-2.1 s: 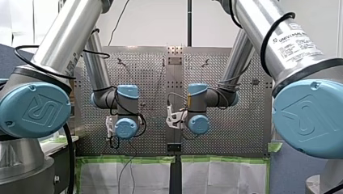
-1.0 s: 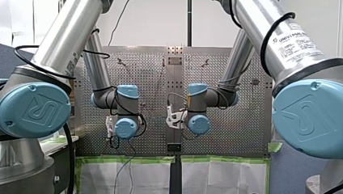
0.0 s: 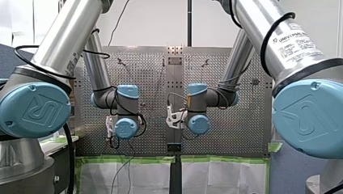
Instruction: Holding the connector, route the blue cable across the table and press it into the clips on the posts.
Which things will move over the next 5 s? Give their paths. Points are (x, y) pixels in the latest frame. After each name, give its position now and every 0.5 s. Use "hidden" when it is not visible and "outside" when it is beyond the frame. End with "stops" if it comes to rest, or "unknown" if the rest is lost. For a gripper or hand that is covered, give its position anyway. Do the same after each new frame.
thin blue cable with connector: (126, 161) (126, 161) (126, 161) (126, 162) (126, 163) (126, 163) (126, 163) (124, 157) (122, 151) (115, 138) (111, 132)
robot's left gripper: (140, 117) (140, 117) (140, 117) (140, 118) (139, 123) (139, 123) (139, 123) (142, 116) (129, 106) (121, 89) (120, 79)
robot's right gripper: (183, 116) (183, 116) (183, 116) (183, 116) (184, 129) (184, 129) (184, 129) (180, 119) (170, 99) (164, 83) (158, 84)

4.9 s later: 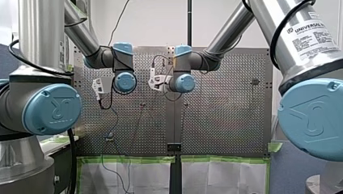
thin blue cable with connector: (111, 133) (108, 127) (106, 123) (106, 122) (106, 121) (106, 119) stops
robot's left gripper: (120, 81) (114, 71) (115, 62) (114, 61) (113, 63) (108, 58) (108, 61) stops
robot's right gripper: (159, 85) (153, 78) (151, 70) (148, 73) (146, 65) (145, 56) (144, 52) (144, 53) (143, 54) (145, 57) (147, 57)

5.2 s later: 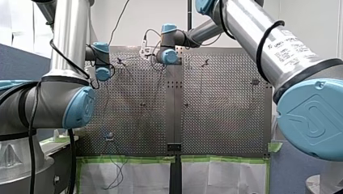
robot's left gripper: (107, 62) (105, 65) (107, 70) (107, 70) (108, 69) (110, 68) (118, 61) (128, 60) (134, 62) (125, 66) (126, 64)
robot's right gripper: (149, 56) (148, 57) (147, 64) (148, 68) (149, 69) (149, 70) (150, 70) (151, 71) (152, 71) (152, 72) (152, 74)

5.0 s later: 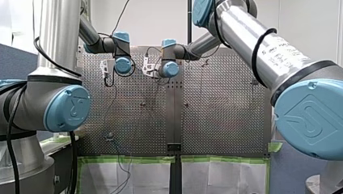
thin blue cable with connector: (108, 121) (108, 121) (108, 121) (108, 121) (109, 122) (113, 121) (115, 119) (116, 118) (116, 117) (117, 115) (118, 114)
robot's left gripper: (126, 64) (129, 66) (129, 67) (127, 68) (127, 68) (128, 85) (128, 101) (132, 103) (133, 106) (131, 106) (131, 101)
robot's right gripper: (152, 74) (152, 72) (152, 70) (152, 71) (153, 80) (155, 84) (157, 95) (160, 103) (161, 102) (163, 102) (168, 102)

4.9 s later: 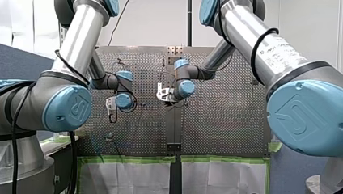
robot's left gripper: (131, 102) (128, 98) (130, 100) (131, 103) (133, 100) (139, 99) (151, 99) (155, 106) (156, 104) (159, 109) (158, 109)
robot's right gripper: (167, 102) (171, 100) (172, 100) (171, 101) (171, 102) (171, 103) stops

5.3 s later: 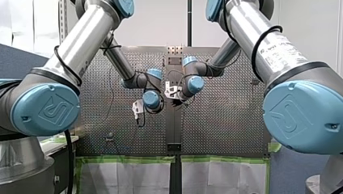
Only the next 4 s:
thin blue cable with connector: (120, 113) (120, 109) (121, 105) (123, 102) (125, 100) (126, 100) (128, 100) (129, 99) (131, 98)
robot's left gripper: (158, 106) (158, 93) (157, 79) (155, 69) (155, 62) (153, 64) (155, 66) (152, 63) (154, 65)
robot's right gripper: (174, 102) (174, 92) (175, 75) (176, 59) (176, 54) (178, 56) (180, 59) (187, 62) (190, 63)

